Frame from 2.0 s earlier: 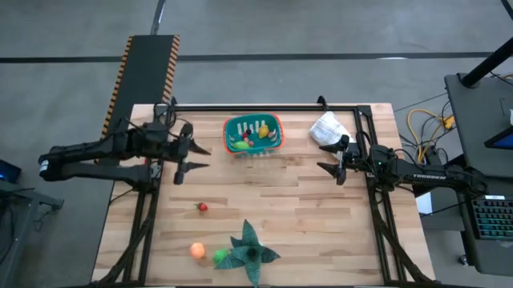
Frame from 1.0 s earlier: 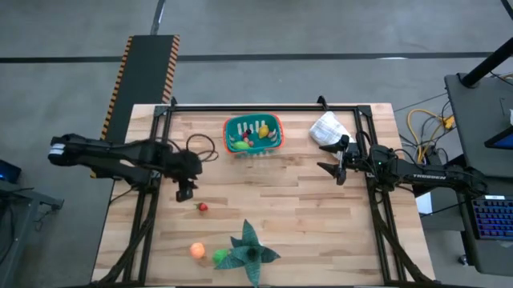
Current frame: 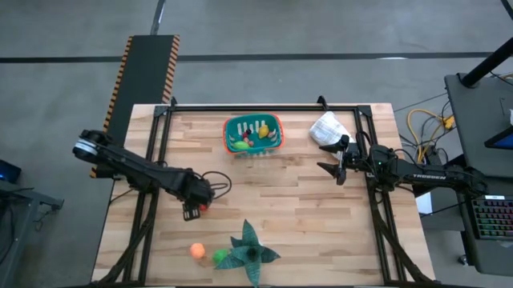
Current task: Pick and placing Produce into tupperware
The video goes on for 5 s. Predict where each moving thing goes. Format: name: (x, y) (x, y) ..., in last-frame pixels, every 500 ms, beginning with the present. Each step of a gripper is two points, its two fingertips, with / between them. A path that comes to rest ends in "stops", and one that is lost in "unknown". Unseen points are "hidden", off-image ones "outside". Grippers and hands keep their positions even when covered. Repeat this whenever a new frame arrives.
red strawberry: (202, 207) (202, 207) (202, 207) (202, 207) (202, 207) (202, 207) (203, 206) (204, 203) (204, 197) (204, 190) (207, 175)
robot's left gripper: (195, 195)/(196, 203) (194, 197)/(195, 204) (193, 201)/(194, 208) (198, 200)/(199, 207) (197, 200)/(199, 207) (198, 200)/(199, 208) (198, 204)/(198, 204) (201, 202)/(201, 202) (212, 181)/(212, 181) (206, 180)/(206, 180) (202, 179)/(202, 179)

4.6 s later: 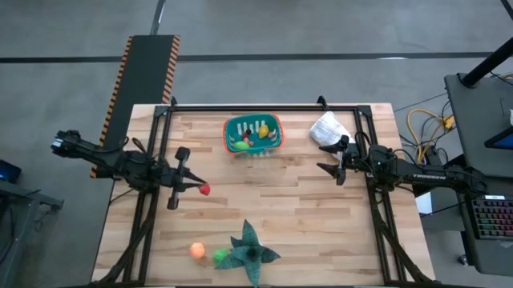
red strawberry: (204, 189) (207, 172) (208, 152) (205, 130) (210, 125) (221, 116) (238, 112) (249, 112) (257, 119) (259, 123) (257, 126)
robot's left gripper: (205, 180)/(205, 180) (202, 178)/(202, 178) (204, 145)/(204, 145) (194, 129)/(194, 129) (200, 123)/(200, 123) (210, 113)/(210, 113) (228, 107)/(228, 107) (242, 109)/(242, 109) (250, 112)/(250, 112) (252, 118)/(252, 118) (248, 122)/(248, 122)

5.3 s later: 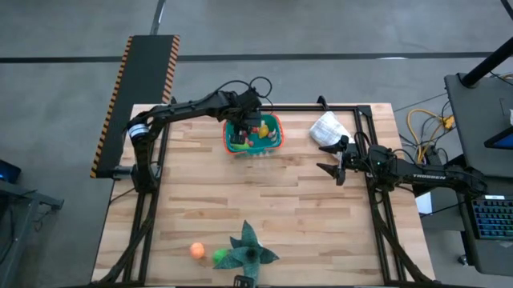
robot's left gripper: (246, 124)/(246, 124) (247, 124)/(247, 124) (247, 123)/(247, 125) (250, 116)/(249, 121) (237, 142)/(232, 147) (206, 178)/(201, 183) (228, 175)/(217, 187) (222, 170)/(209, 190) (210, 190)/(205, 210) (207, 214)/(205, 233) (197, 234)/(198, 251)

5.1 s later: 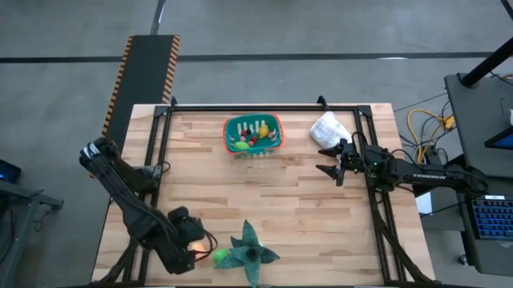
orange peach: (197, 250) (197, 250) hidden hidden hidden hidden hidden hidden (192, 220) (201, 197) (214, 170)
robot's left gripper: (196, 236)/(198, 253) (193, 242)/(198, 257) (193, 244)/(200, 258) (197, 243)/(203, 258) (197, 246)/(202, 260) (196, 246)/(201, 260) (196, 247)/(201, 259) (189, 244)/(192, 256) (182, 227)/(187, 239) (202, 189)/(207, 202) (213, 164)/(218, 176)

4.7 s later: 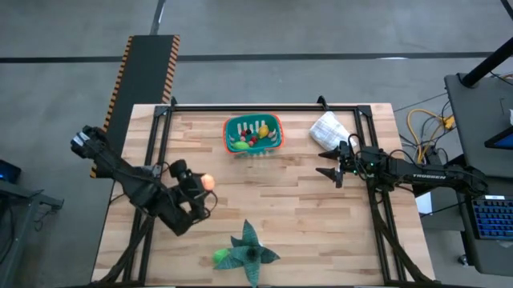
orange peach: (207, 182) (218, 162) (230, 142) (234, 131) (236, 121) (239, 124) (237, 127) (237, 128) (237, 131) stops
robot's left gripper: (205, 177)/(210, 189) (220, 156)/(224, 169) (230, 134)/(233, 147) (235, 120)/(237, 131) (235, 116)/(237, 126) (238, 118)/(240, 128) (236, 122)/(238, 132) (237, 122)/(239, 132) (237, 127)/(239, 137) stops

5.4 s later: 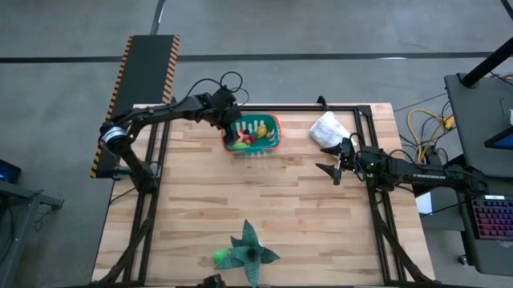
robot's left gripper: (234, 121)/(239, 136) (243, 121)/(243, 140) (243, 153)/(236, 178) (229, 181)/(226, 207) (214, 207)/(213, 233) (201, 238)/(206, 260) (206, 248)/(216, 268) (209, 255)/(221, 274) (210, 249)/(222, 266) (213, 247)/(226, 264) (215, 249)/(228, 265)

